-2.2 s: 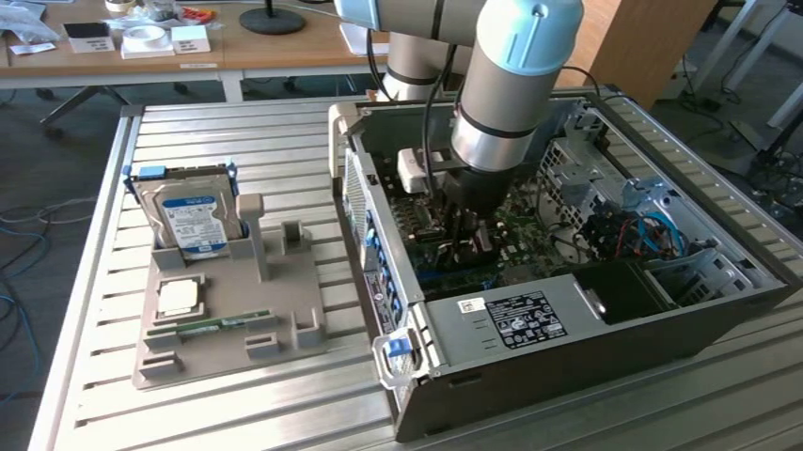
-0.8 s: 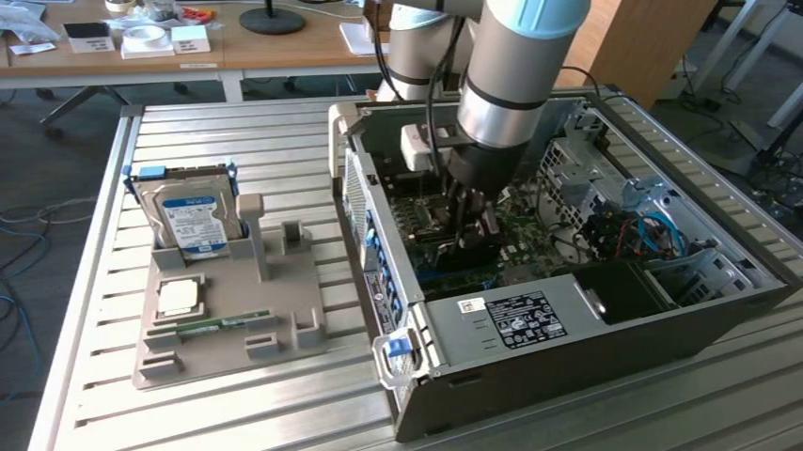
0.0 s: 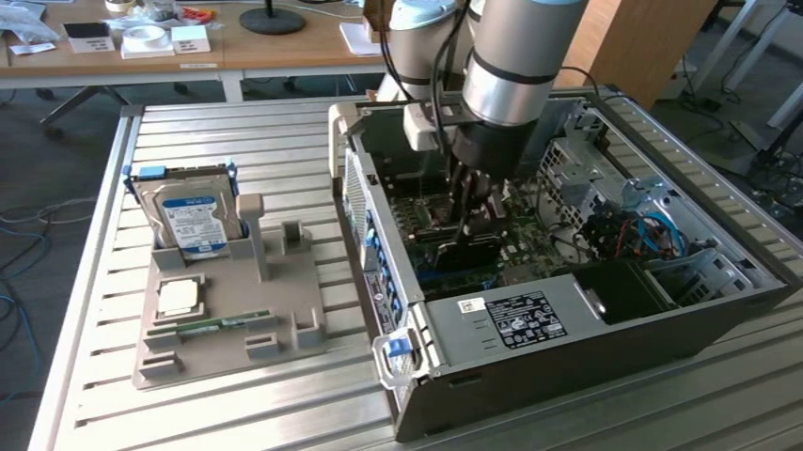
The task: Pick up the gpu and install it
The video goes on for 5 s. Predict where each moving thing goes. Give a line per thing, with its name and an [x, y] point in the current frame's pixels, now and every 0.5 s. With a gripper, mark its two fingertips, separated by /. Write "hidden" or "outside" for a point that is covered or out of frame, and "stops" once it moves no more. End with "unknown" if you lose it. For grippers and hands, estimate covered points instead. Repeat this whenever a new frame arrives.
gripper: [455, 223]/[463, 242] [457, 215]/[465, 234] [459, 207]/[468, 226] [460, 207]/[468, 225] [460, 207]/[468, 225] [460, 207]/[468, 225] [468, 215]/[468, 216] stops

